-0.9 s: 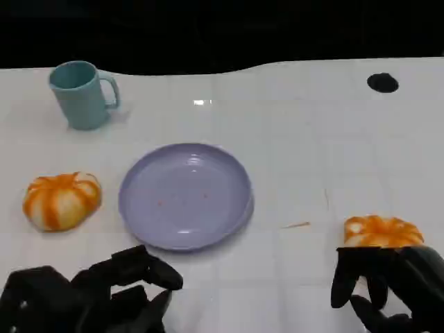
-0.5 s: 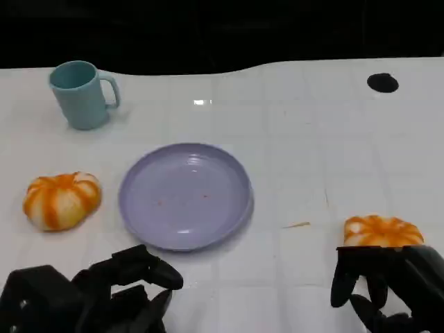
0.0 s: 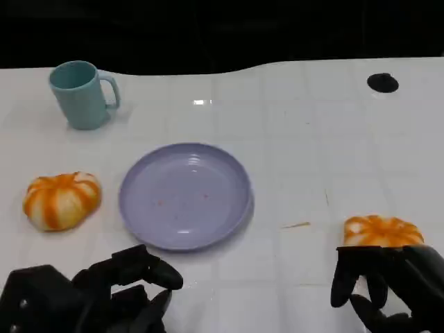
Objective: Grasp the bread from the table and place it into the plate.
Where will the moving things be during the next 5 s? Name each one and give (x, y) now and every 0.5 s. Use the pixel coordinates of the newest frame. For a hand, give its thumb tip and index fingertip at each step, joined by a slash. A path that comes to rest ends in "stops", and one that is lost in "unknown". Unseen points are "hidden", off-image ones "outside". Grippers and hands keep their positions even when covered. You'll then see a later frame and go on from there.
orange-striped bread roll: (384, 249) (384, 249) (384, 249) (384, 249) (383, 249) (383, 249) (377, 238) (375, 232) (364, 217) (331, 200) (279, 193)
left robot hand: (171, 291)/(182, 285) (171, 291)/(182, 285) (171, 291)/(183, 286) (172, 292)/(183, 287) (174, 293)/(185, 287) (176, 294)/(186, 288) (178, 296)/(187, 290) (179, 295)/(188, 290) (180, 293)/(190, 288) stops
right robot hand: (350, 296)/(334, 305) (348, 294)/(324, 290) (362, 296)/(330, 262) (375, 298)/(336, 235) (383, 296)/(342, 221) (382, 288)/(348, 228) (366, 266)/(345, 216) (359, 258)/(343, 219) (348, 246)/(333, 209) (317, 232)/(304, 196) (266, 225)/(252, 190)

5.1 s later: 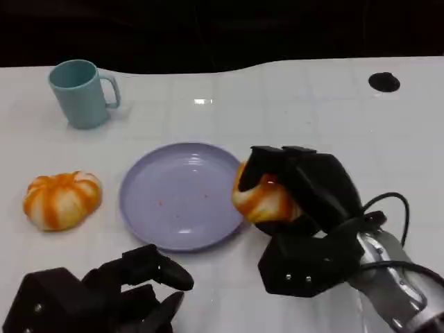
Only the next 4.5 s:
orange-striped bread roll: (268, 192) (237, 187) (216, 180) (201, 199) stops
left robot hand: (182, 292)/(192, 287) (182, 298)/(192, 292) (185, 300)/(194, 294) (186, 302)/(196, 295) (187, 301)/(197, 295) (186, 300)/(196, 294) (186, 300)/(196, 294) (186, 300)/(196, 295) (185, 300)/(195, 294) (181, 297)/(190, 292)
right robot hand: (255, 224)/(241, 189) (228, 219)/(211, 185) (207, 211)/(191, 177) (191, 212)/(173, 160) (191, 212)/(171, 149) (215, 223)/(194, 156) (245, 239)/(224, 191) (296, 254)/(278, 242) (341, 279)/(326, 276) (353, 292)/(340, 294)

